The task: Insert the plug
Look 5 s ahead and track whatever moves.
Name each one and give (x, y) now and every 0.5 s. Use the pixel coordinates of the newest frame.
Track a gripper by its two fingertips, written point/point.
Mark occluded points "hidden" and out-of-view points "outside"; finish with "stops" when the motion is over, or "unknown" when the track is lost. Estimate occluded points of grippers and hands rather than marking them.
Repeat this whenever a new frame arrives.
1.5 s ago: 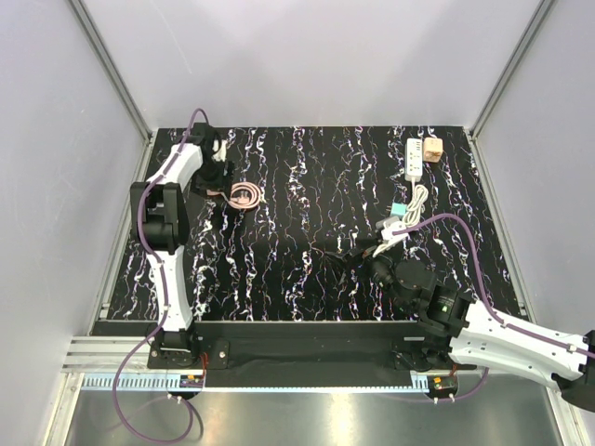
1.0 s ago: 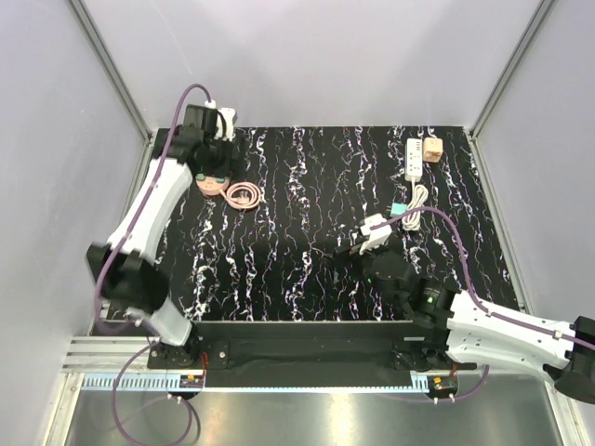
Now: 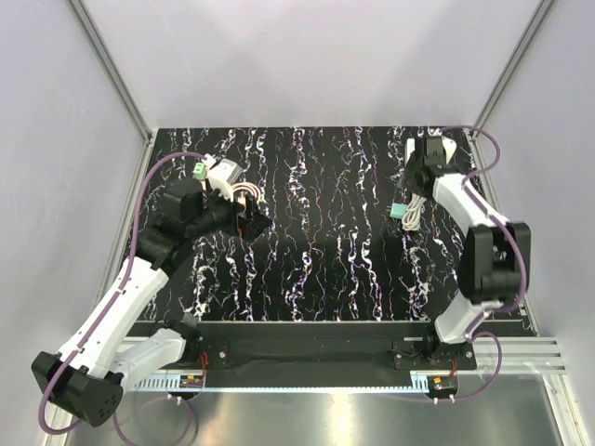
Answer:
teal plug adapter: (398, 211) (398, 211) (398, 211) (398, 211) (398, 211) (398, 211) hidden (383, 212) (384, 210) (382, 209) (376, 211)
robot's right gripper: (406, 186)/(426, 194) (412, 168)/(434, 174) (416, 156)/(436, 162) (396, 182)/(414, 187) (390, 204)/(408, 208) (389, 209)/(403, 211) (364, 221)/(369, 221) (374, 211)/(399, 210) (375, 215)/(396, 209) (372, 208)/(390, 201) (372, 214)/(382, 210)

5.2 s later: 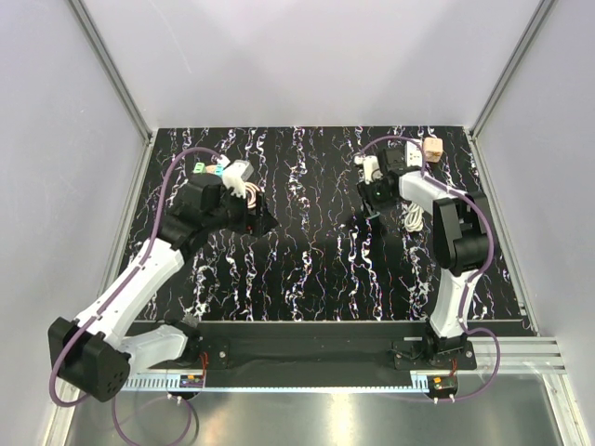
teal plug adapter: (371, 212) (336, 215) (302, 218) (299, 222) (299, 205) (296, 193) (296, 190) (296, 191) (300, 190) (328, 179) (390, 159)
robot's left gripper: (254, 215)/(277, 222) (273, 208)/(289, 209) (292, 207)/(302, 207) (301, 215)/(305, 214) (295, 202)/(297, 201) (291, 188)/(291, 188) (290, 185)/(289, 185) (290, 187)/(289, 186) (292, 189)/(292, 188) (272, 193)/(290, 190) (249, 214)/(275, 218)
robot's right gripper: (366, 215)/(375, 210) (314, 210)/(323, 199) (301, 225)/(309, 213) (298, 230)/(309, 215) (307, 233)/(327, 221) (305, 200)/(309, 201) (304, 193)/(303, 194) (300, 195)/(300, 196) (297, 197)/(297, 197) (351, 158)/(357, 160) (404, 155)/(413, 157)

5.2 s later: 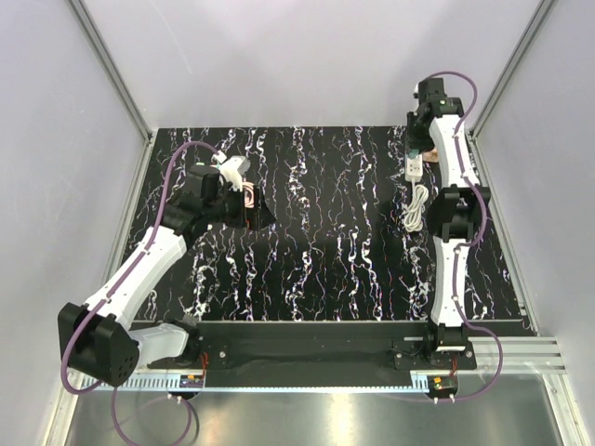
teal plug adapter: (413, 152) (414, 151) (420, 161) (424, 175) (419, 187) (404, 201) (397, 196) (392, 191) (390, 197) stops
white power strip: (414, 160) (414, 160) (414, 160) (414, 160) (413, 164) (398, 186) (392, 196) (388, 203) stops
robot's right gripper: (409, 152)/(418, 153) (410, 154)/(419, 153) (417, 161)/(425, 160) (421, 177)/(429, 177) (416, 189)/(424, 190) (398, 225)/(407, 225) (391, 199)/(400, 199) (388, 194)/(396, 193) (387, 202)/(394, 201) stops

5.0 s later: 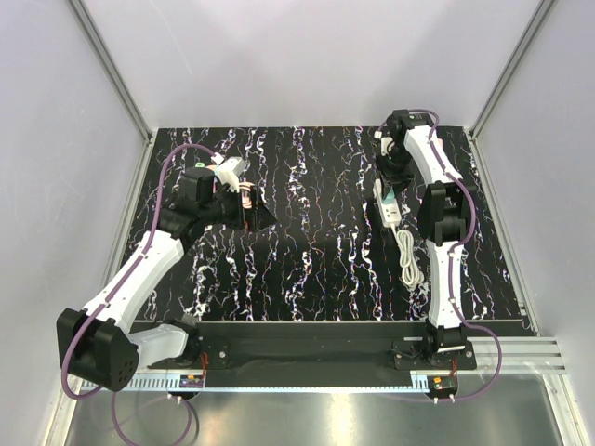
robot's left gripper: (252, 215)/(275, 219) (252, 215)/(275, 219) (252, 215)/(275, 219) (251, 215)/(275, 219) (250, 215)/(273, 218) (250, 216)/(273, 219) (250, 216)/(273, 219) (235, 208)/(261, 210) (236, 210)/(261, 210) (245, 210)/(267, 210) (249, 211)/(269, 212)
robot's right gripper: (385, 198)/(393, 197) (384, 200)/(392, 198) (383, 200)/(391, 199) (384, 201)/(391, 199) (383, 200)/(390, 199) (381, 197)/(392, 195) (378, 193)/(404, 187) (422, 141)/(452, 145) (417, 151)/(443, 156) (423, 146)/(449, 150) (422, 151)/(439, 152)

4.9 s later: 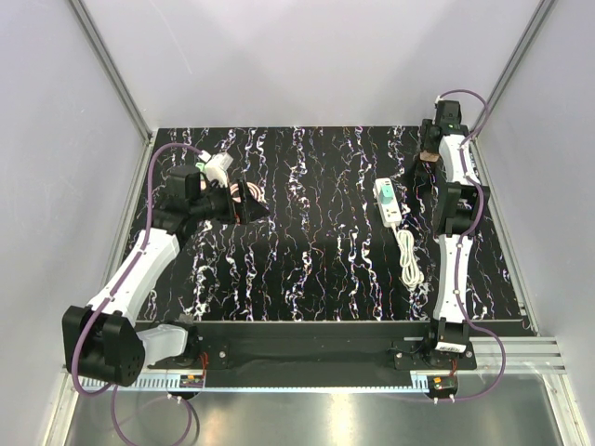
peach cube adapter: (430, 150) (398, 136) (376, 145) (362, 169) (347, 194) (337, 191) (330, 187) (336, 198) (346, 247) (340, 246) (335, 243)
robot's left gripper: (248, 211)/(268, 212) (249, 210)/(269, 211) (249, 207)/(269, 209) (252, 206)/(272, 210) (255, 205)/(274, 210) (264, 203)/(279, 208) (276, 195)/(292, 200) (282, 201)/(299, 204) (274, 227)/(293, 226) (270, 236)/(290, 235) (269, 239)/(289, 238)
robot's right gripper: (423, 150)/(439, 152) (404, 134)/(420, 135) (351, 174)/(350, 168) (343, 190)/(345, 180) (341, 216)/(351, 197) (335, 194)/(347, 183) (325, 185)/(332, 192) (333, 196)/(342, 207) (341, 243)/(355, 255) (335, 240)/(348, 254) (331, 234)/(342, 250)

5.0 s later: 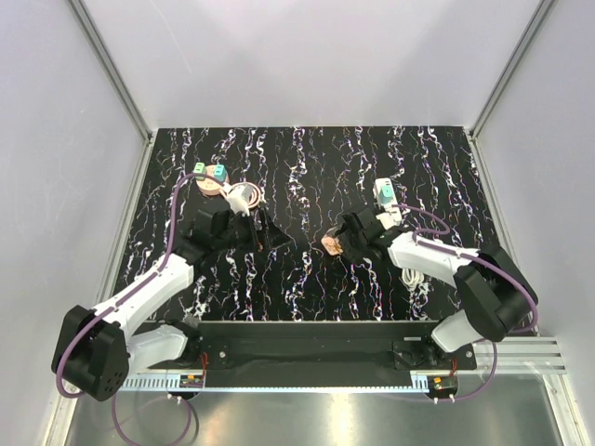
peach cube adapter: (335, 242) (312, 226) (308, 224) (314, 224) (314, 232) (298, 256) (294, 263) (298, 262) (302, 255) (307, 236) (307, 222)
robot's left gripper: (269, 239)/(289, 238) (284, 231)/(304, 232) (292, 228)/(312, 230) (301, 232)/(302, 233) (283, 233)/(301, 237) (288, 237)/(294, 247) (292, 249)/(292, 256) (297, 249)/(296, 254) (300, 246)/(301, 245) (302, 230)/(304, 221) (305, 218)/(306, 208)
robot's right gripper: (331, 234)/(342, 250) (299, 222)/(306, 238) (301, 218)/(304, 235) (311, 217)/(313, 233) (312, 229)/(322, 238) (295, 266)/(301, 259) (293, 271)/(297, 262) (298, 268)/(306, 259) (314, 256)/(332, 240) (315, 226)/(343, 199) (314, 265)/(324, 226)

